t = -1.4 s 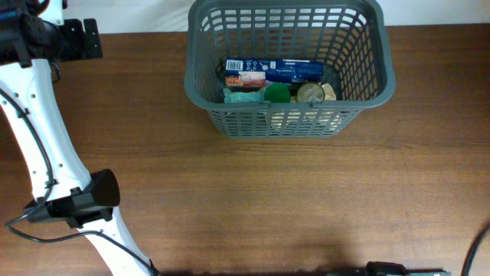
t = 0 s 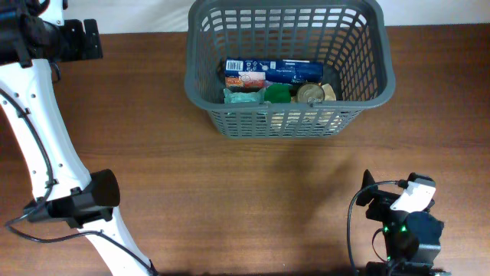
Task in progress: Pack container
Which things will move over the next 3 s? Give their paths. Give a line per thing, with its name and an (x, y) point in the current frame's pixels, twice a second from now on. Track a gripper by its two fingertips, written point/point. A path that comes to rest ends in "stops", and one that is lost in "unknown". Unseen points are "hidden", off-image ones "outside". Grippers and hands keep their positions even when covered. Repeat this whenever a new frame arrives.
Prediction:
robot's left gripper: (50, 48)/(97, 42) (50, 48)/(97, 42) (68, 46)/(115, 44) (84, 103)/(140, 106) (110, 160)/(158, 161) (124, 167)/(167, 168) (127, 170)/(169, 172)

